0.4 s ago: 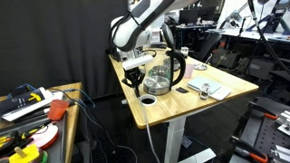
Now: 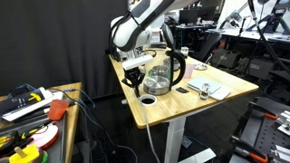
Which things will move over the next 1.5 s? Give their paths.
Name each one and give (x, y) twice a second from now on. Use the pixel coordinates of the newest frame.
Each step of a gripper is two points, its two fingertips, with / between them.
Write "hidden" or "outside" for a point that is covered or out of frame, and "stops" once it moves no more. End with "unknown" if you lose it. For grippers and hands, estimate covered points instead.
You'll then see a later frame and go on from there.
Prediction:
gripper: (137, 93)/(137, 93) (138, 91)/(134, 93) (138, 89)/(128, 93) (132, 83)/(117, 88)

